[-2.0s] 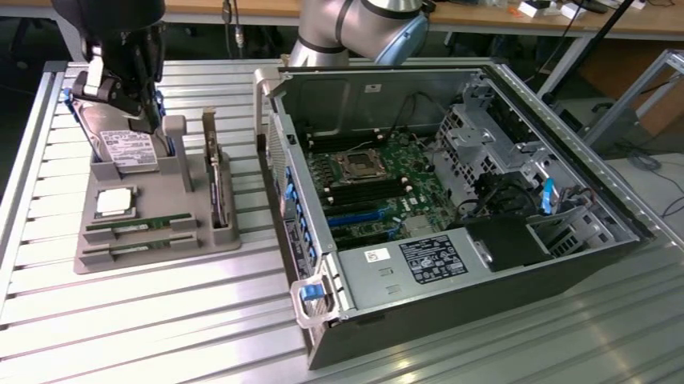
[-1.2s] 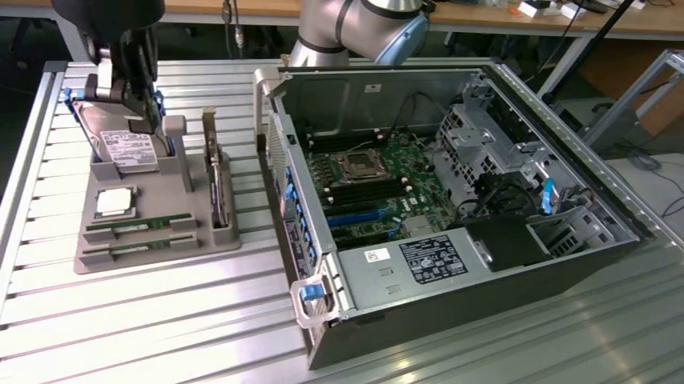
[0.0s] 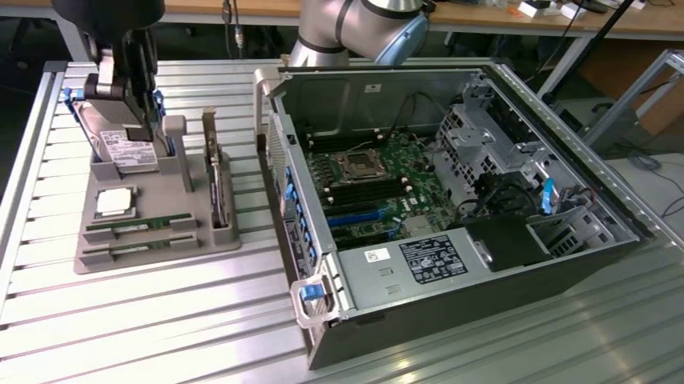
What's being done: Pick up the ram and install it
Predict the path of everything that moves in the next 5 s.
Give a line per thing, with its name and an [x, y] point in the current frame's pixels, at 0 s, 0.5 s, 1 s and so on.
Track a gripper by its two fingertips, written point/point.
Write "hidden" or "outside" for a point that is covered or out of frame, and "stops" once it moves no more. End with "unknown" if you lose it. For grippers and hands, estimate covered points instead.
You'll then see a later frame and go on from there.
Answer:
gripper: [149, 119]/[144, 137] [149, 120]/[145, 138] [150, 124]/[146, 141] [151, 127]/[147, 144] [152, 130]/[148, 148] [151, 133]/[149, 150] [150, 134]/[150, 151] [149, 136]/[149, 153] [148, 138]/[148, 155] stops

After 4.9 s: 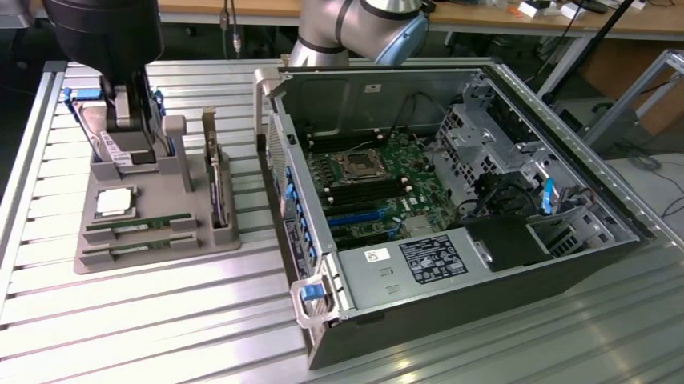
gripper: [146, 142]/[146, 159] [145, 144]/[146, 161] [145, 147]/[146, 164] [144, 149]/[146, 166] [144, 151]/[146, 168] [144, 152]/[146, 169] [144, 155]/[146, 172] [144, 157]/[146, 174] [144, 160]/[146, 176] [145, 163]/[147, 180] [145, 166]/[147, 183]

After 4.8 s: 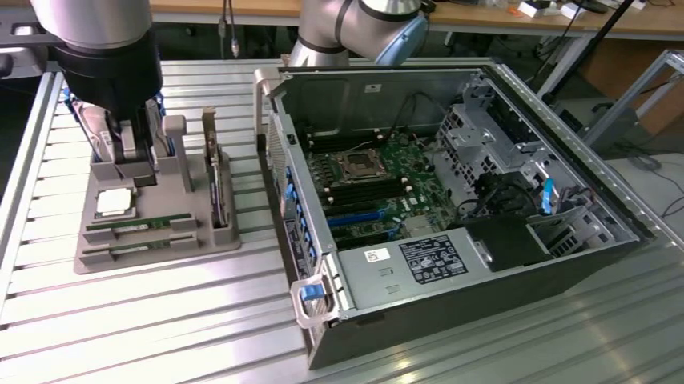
gripper: [145, 165]/[147, 181] [145, 169]/[147, 185] [146, 173]/[148, 190] [147, 176]/[149, 192] [147, 179]/[149, 195] [147, 181]/[149, 198] [147, 184]/[149, 200] [147, 186]/[149, 203] [147, 188]/[150, 204] [148, 190]/[150, 206] [145, 193]/[147, 209]

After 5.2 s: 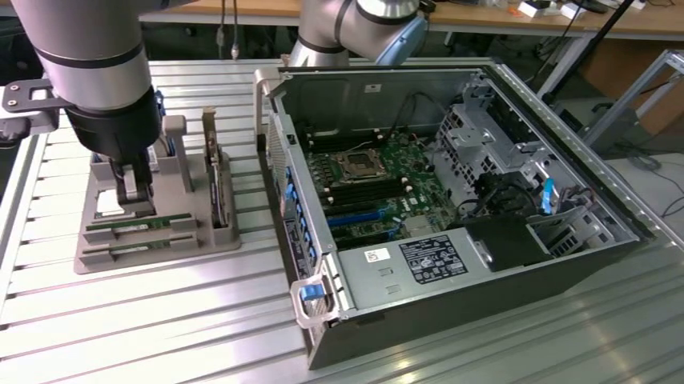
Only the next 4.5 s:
gripper: [145, 196]/[147, 212] [147, 202]/[148, 218] [148, 204]/[149, 221] [149, 208]/[150, 224] [149, 212]/[150, 228] [150, 215]/[151, 232] [150, 220]/[151, 237] [149, 224]/[150, 240] [150, 228]/[151, 244] [150, 231]/[151, 248]

